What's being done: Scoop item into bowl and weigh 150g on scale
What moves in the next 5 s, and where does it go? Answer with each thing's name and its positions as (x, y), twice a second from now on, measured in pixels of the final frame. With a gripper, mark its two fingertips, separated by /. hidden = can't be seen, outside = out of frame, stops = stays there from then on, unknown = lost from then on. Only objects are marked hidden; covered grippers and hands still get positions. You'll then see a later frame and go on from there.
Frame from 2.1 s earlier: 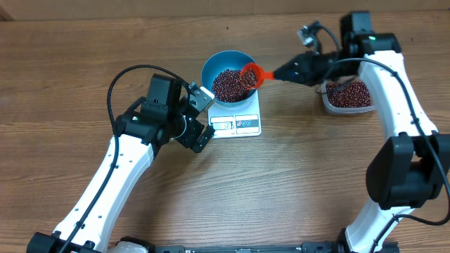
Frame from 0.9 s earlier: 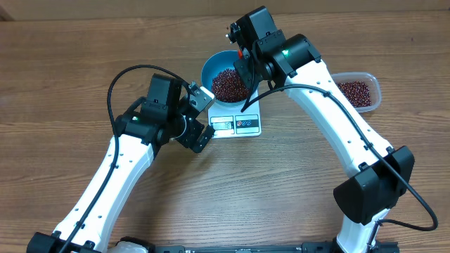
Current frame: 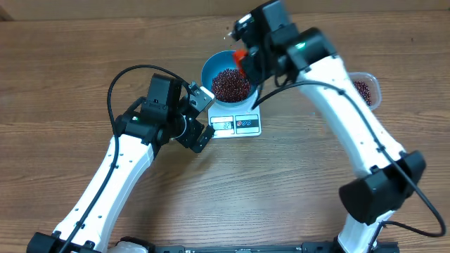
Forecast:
orange measuring scoop: (243, 60) (337, 57) (367, 90) (364, 94) (356, 94) (346, 95) (346, 91) (360, 89) (320, 82) (279, 76) (252, 66)
robot's right gripper: (250, 64)/(250, 64) (375, 60)/(375, 60) (374, 86)/(374, 86) (369, 90)/(369, 90) (361, 93)/(361, 93) (347, 93)/(347, 93) (358, 90)/(358, 90) (385, 92)/(385, 92) (367, 82)/(367, 82) (300, 78)/(300, 78) (262, 64)/(262, 64)

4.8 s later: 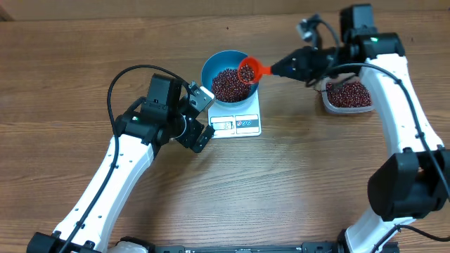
orange measuring scoop: (254, 70) (248, 60) (241, 55) (303, 63) (365, 72) (362, 83) (352, 89) (345, 93) (358, 91) (355, 84) (310, 76)
robot's right gripper: (272, 69)/(272, 69) (255, 63)/(255, 63) (249, 62)/(249, 62) (356, 50)/(356, 50) (371, 73)/(372, 73) (367, 83)/(367, 83) (357, 92)/(357, 92) (355, 91)/(355, 91) (381, 94)/(381, 94) (381, 90)/(381, 90) (335, 82)/(335, 82)

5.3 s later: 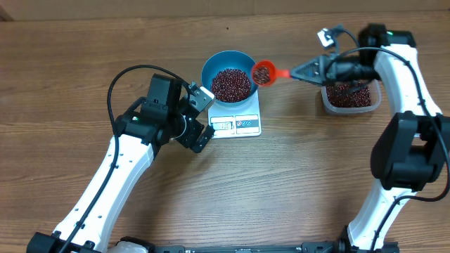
orange measuring scoop: (269, 73) (245, 62) (242, 60) (238, 59) (333, 49) (364, 67) (360, 86) (350, 88) (356, 81) (366, 80) (365, 84)
robot's right gripper: (292, 73)/(292, 73) (258, 58)/(258, 58) (248, 59)/(248, 59) (246, 61)/(246, 61) (344, 43)/(344, 43) (379, 78)/(379, 78) (371, 94)/(371, 94) (359, 75)/(359, 75) (364, 75)/(364, 75) (372, 72)/(372, 72) (370, 80)/(371, 80)

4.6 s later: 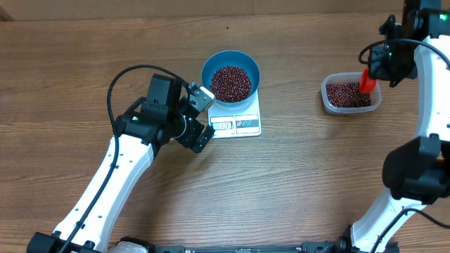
orange measuring scoop: (368, 80) (364, 85) (355, 90) (346, 92) (347, 91) (362, 89) (362, 77) (327, 69) (276, 67) (243, 71) (244, 68)
robot's right gripper: (374, 76)/(374, 76) (369, 80)/(370, 80) (361, 84)/(361, 84) (349, 85)/(349, 85) (358, 90)/(358, 90) (387, 90)/(387, 90) (384, 82)/(384, 82) (349, 73)/(349, 73) (297, 68)/(297, 68) (261, 65)/(261, 65) (254, 58)/(254, 58)

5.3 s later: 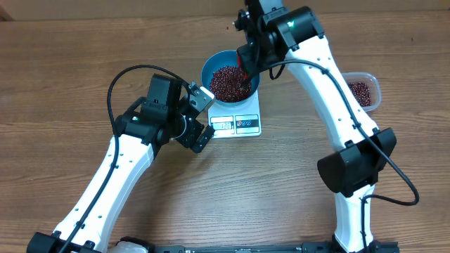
orange measuring scoop: (244, 66) (241, 65) (239, 60) (279, 46) (324, 42) (376, 74) (364, 85) (359, 88) (355, 91) (349, 93) (342, 93)
robot's right gripper: (250, 64)/(250, 64) (245, 63)/(245, 63) (246, 60)/(246, 60) (250, 57)/(250, 57) (357, 45)/(357, 45) (385, 74)/(385, 74) (371, 78)/(371, 78) (367, 81)/(367, 81) (362, 86)/(362, 86) (357, 85)/(357, 85) (351, 85)/(351, 85)

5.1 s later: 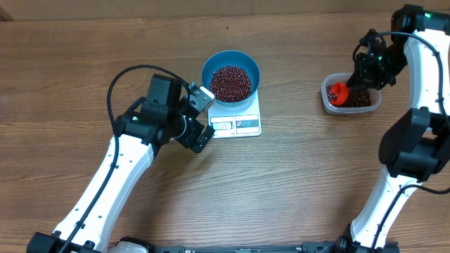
orange measuring scoop: (340, 93) (338, 94) (347, 89) (340, 73) (307, 68) (270, 65) (245, 66) (242, 68) (243, 66) (242, 65) (238, 65)
robot's right gripper: (350, 85)/(350, 85) (347, 88)/(347, 88) (363, 85)/(363, 85) (371, 74)/(371, 74) (314, 68)/(314, 68) (277, 69)/(277, 69) (256, 64)/(256, 64) (249, 64)/(249, 64) (250, 63)/(250, 63) (250, 63)/(250, 63) (245, 65)/(245, 65)

